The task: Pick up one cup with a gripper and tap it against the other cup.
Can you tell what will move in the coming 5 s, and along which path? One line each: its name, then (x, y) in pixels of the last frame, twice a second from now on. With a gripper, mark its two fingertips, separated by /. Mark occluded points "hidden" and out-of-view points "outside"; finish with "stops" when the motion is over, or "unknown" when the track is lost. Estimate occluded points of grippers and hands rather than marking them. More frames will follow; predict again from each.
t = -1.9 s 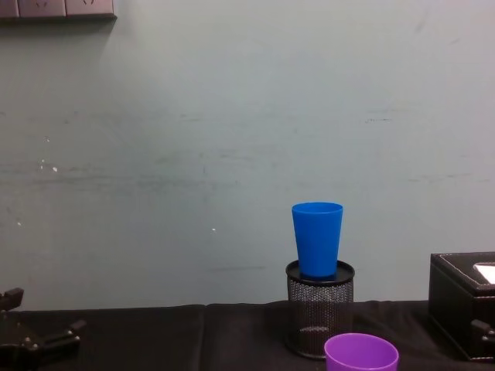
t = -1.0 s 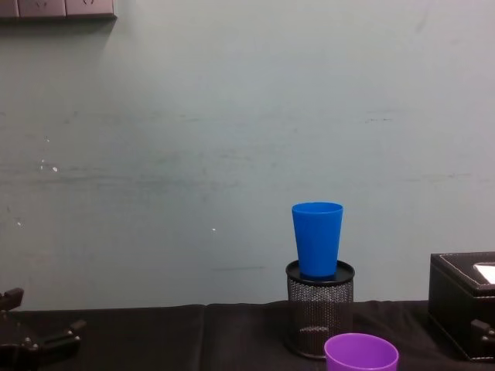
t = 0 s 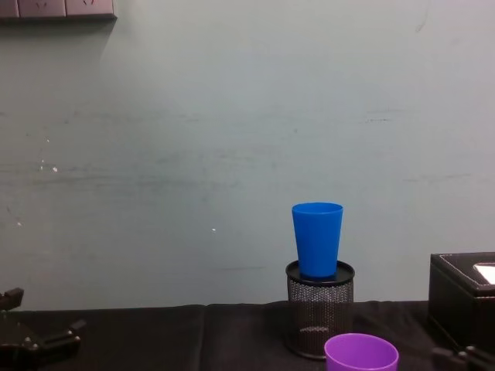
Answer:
purple plastic cup: (361, 369) (361, 369) (361, 369) (361, 369) (357, 368) (361, 358) (369, 312) (370, 296) stops
right gripper: (389, 369)/(435, 356) (346, 369)/(397, 351) (337, 369)/(387, 353) (327, 369)/(377, 356) (326, 369)/(373, 359) (329, 361)/(381, 337) (336, 302)/(389, 284) (337, 283)/(391, 268) stops

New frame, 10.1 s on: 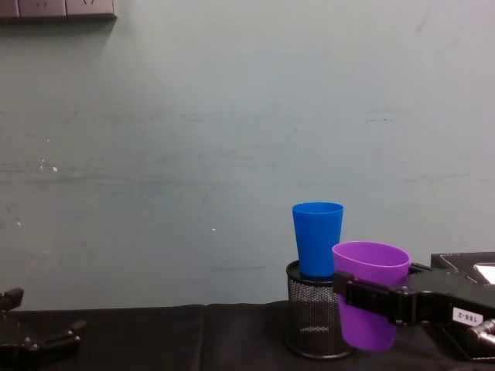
purple plastic cup: (370, 295) (370, 295) (370, 295) (370, 295) (361, 285) (347, 270) (338, 256) (337, 250) stops
right gripper: (336, 282)/(391, 267) (336, 282)/(391, 267) (336, 282)/(391, 267) (336, 282)/(391, 267) (327, 272)/(376, 259) (316, 255)/(356, 246) (309, 238)/(344, 233) (309, 233)/(342, 228) stops

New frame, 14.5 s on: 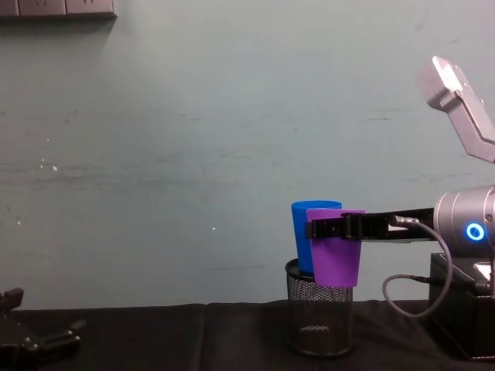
purple plastic cup: (336, 247) (336, 247) (336, 247) (336, 247) (340, 256) (345, 283) (345, 317) (344, 351) (350, 366) (360, 368) (364, 369)
right gripper: (308, 230)/(341, 226) (308, 230)/(341, 226) (308, 230)/(341, 226) (308, 230)/(341, 226) (310, 240)/(347, 234) (314, 271)/(356, 261) (312, 313)/(356, 298) (311, 354)/(356, 335) (303, 369)/(361, 343) (336, 324)/(405, 301) (406, 296)/(478, 281)

